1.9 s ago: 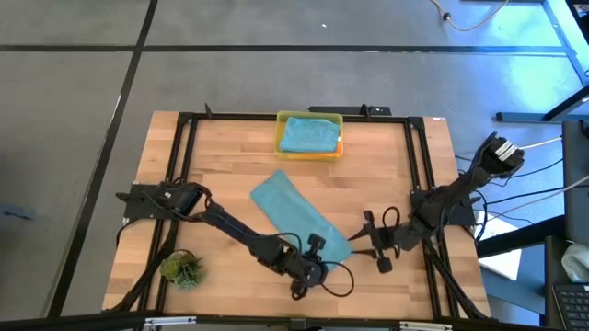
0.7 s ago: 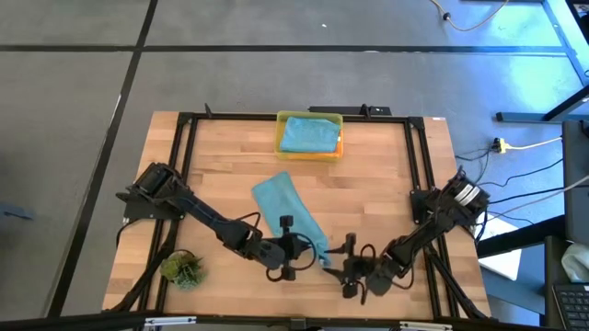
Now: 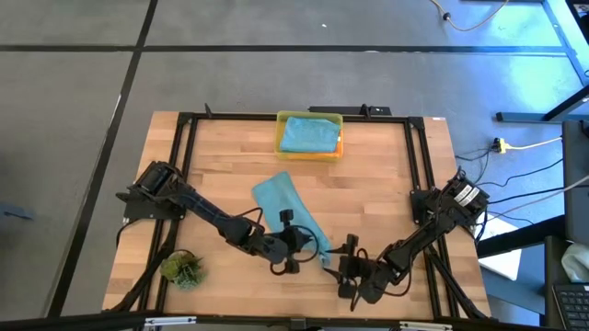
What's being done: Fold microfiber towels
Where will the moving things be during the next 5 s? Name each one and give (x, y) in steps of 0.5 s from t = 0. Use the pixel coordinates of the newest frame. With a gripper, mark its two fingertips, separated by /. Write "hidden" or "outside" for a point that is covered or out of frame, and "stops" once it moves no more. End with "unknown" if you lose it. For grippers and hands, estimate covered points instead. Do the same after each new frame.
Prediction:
light blue microfiber towel: (290, 218) (290, 217) (290, 217) (292, 228) (294, 241) (293, 238) (290, 231) (289, 225) stops
robot's left gripper: (313, 238)/(313, 238) (313, 234)/(313, 234) (313, 233)/(313, 233) (311, 239)/(311, 239) (290, 288)/(290, 288) (278, 263)/(278, 263) (277, 234)/(277, 234) (278, 209)/(278, 209) (279, 200)/(279, 201) (277, 193)/(279, 200) (272, 242)/(270, 250)
robot's right gripper: (324, 268)/(326, 252) (316, 267)/(320, 252) (320, 259)/(324, 247) (327, 261)/(327, 261) (325, 286)/(325, 286) (312, 259)/(312, 259) (308, 233)/(308, 233) (309, 210)/(310, 210) (311, 204)/(311, 203) (314, 204)/(316, 194) (311, 254)/(308, 242)

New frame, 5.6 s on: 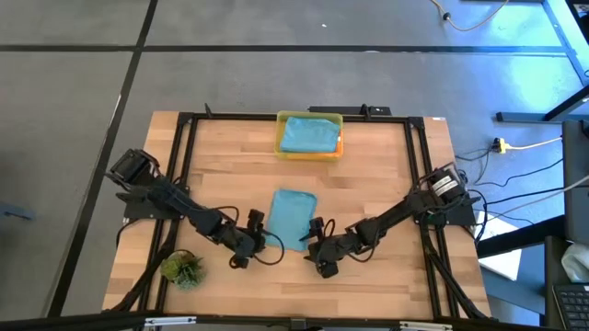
light blue microfiber towel: (291, 220) (291, 219) (292, 220) (295, 248) (297, 243) (297, 240) (298, 227) (299, 215) (300, 226) (303, 246) (306, 240)
robot's left gripper: (269, 235)/(266, 247) (274, 234)/(269, 245) (273, 242)/(273, 243) (279, 270)/(279, 270) (278, 267)/(278, 267) (280, 257)/(280, 257) (283, 243)/(283, 243) (286, 223)/(286, 223) (284, 236)/(284, 236) (282, 268)/(282, 268) (284, 237)/(284, 237)
robot's right gripper: (305, 257)/(301, 240) (304, 247)/(302, 236) (305, 244)/(305, 243) (311, 272)/(311, 271) (316, 259)/(316, 259) (316, 252)/(316, 252) (320, 238)/(320, 238) (319, 216)/(319, 216) (320, 231)/(320, 231) (323, 263)/(323, 263) (324, 233)/(324, 232)

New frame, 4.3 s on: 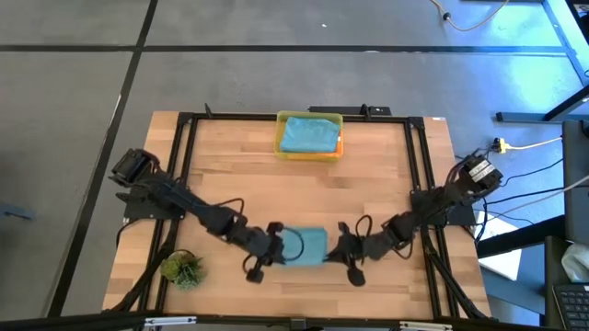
light blue microfiber towel: (302, 246) (305, 246) (309, 232) (314, 219) (313, 219) (312, 219) (311, 219) (311, 219) (308, 217) (312, 216) (314, 218)
robot's left gripper: (282, 263)/(282, 263) (284, 249)/(284, 249) (287, 226)/(287, 226) (286, 215)/(285, 218) (289, 217)/(288, 222) (297, 231)/(296, 237) (300, 231)/(298, 237) (300, 229)/(298, 239) (300, 222)/(298, 234) stops
robot's right gripper: (325, 259)/(325, 259) (323, 243)/(323, 243) (325, 221)/(325, 221) (329, 214)/(329, 214) (326, 215)/(328, 213) (332, 210)/(334, 206) (328, 227)/(328, 219) (319, 244)/(317, 225) (318, 234)/(318, 222) (319, 223)/(319, 222) (317, 232)/(317, 231)

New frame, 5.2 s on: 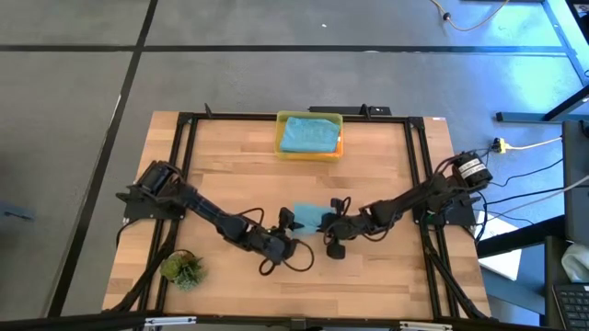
light blue microfiber towel: (314, 219) (312, 220) (310, 221) (310, 221) (312, 221) (315, 223) (318, 226) (318, 227) (318, 219) (319, 176) (317, 141)
robot's left gripper: (303, 226)/(299, 239) (300, 222)/(297, 236) (301, 225)/(298, 234) (299, 229)/(299, 229) (301, 227)/(301, 227) (308, 230)/(308, 230) (310, 229)/(310, 229) (309, 229)/(309, 229) (306, 228)/(306, 228) (306, 196)/(306, 196) (305, 139)/(305, 139)
robot's right gripper: (317, 231)/(317, 230) (316, 231)/(316, 231) (316, 233)/(316, 232) (318, 238)/(317, 228) (322, 245)/(321, 225) (323, 239)/(323, 222) (325, 237)/(324, 235) (329, 245)/(330, 228) (329, 239)/(329, 237) (333, 201)/(333, 200) (332, 139)/(332, 138)

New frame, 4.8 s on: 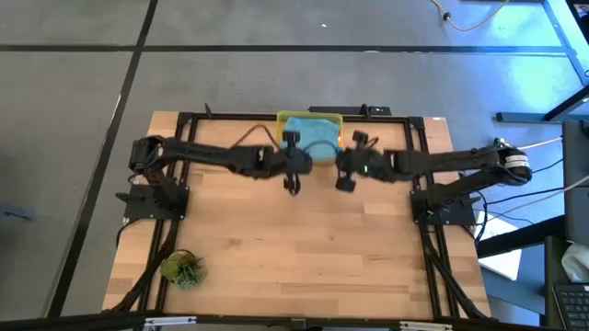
light blue microfiber towel: (320, 151) (313, 126) (309, 117) (307, 124) (305, 128) stops
robot's left gripper: (306, 160)/(306, 160) (301, 119)/(301, 119) (298, 113)/(298, 113) (289, 127)/(289, 129) (292, 131)/(290, 139) (293, 133)/(293, 141) (267, 155)/(267, 155) (242, 184)/(242, 184) (223, 179)/(223, 179) (225, 184)/(225, 184) (228, 189)/(228, 189)
robot's right gripper: (333, 159)/(334, 158) (329, 121)/(330, 120) (325, 118)/(325, 117) (324, 135)/(324, 131) (327, 139)/(329, 126) (335, 127)/(338, 117) (360, 151)/(360, 150) (378, 171)/(378, 171) (389, 173)/(388, 173) (380, 177)/(380, 176) (376, 177)/(376, 176)

